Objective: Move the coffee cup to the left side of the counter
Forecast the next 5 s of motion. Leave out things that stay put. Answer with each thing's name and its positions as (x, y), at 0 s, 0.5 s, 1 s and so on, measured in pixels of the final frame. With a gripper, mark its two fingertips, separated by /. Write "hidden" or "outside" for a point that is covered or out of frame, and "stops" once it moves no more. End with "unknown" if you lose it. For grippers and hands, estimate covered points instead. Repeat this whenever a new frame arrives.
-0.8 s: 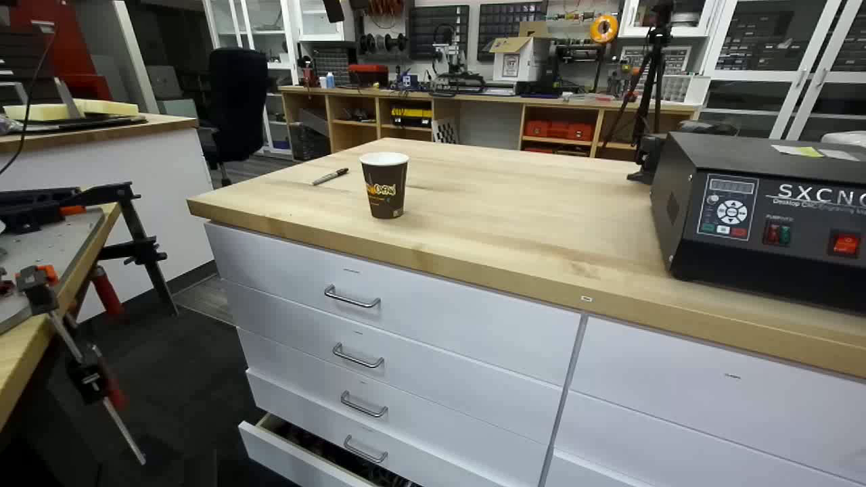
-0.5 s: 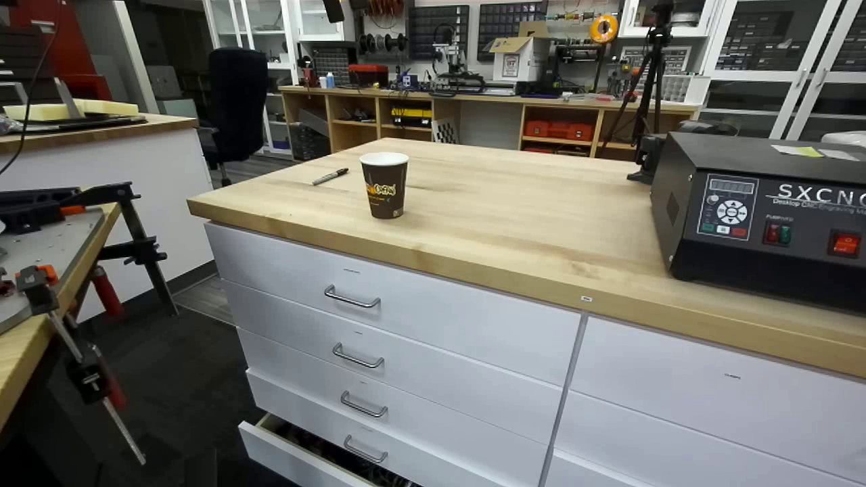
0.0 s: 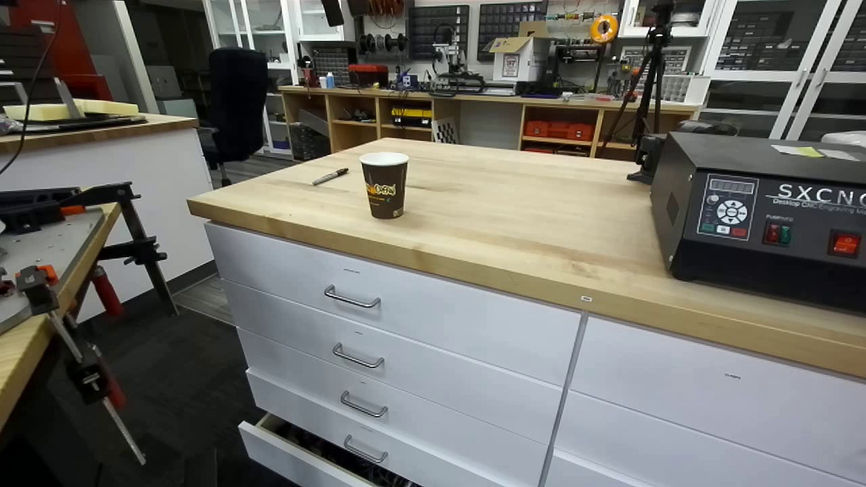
brown paper coffee cup: (384, 184) (384, 184) (384, 184) (384, 185) (375, 179) (366, 172) (344, 161) (321, 150) (298, 139) (296, 150) (292, 156)
black robot gripper: outside (352, 87)/(380, 88) (386, 126)/(421, 131) (374, 164)/(408, 172) (374, 164)/(395, 170) (375, 161)/(382, 165) (354, 151)/(360, 155) (331, 140)/(337, 144) (309, 130)/(314, 133) (299, 128)/(322, 133) (294, 125)/(330, 132)

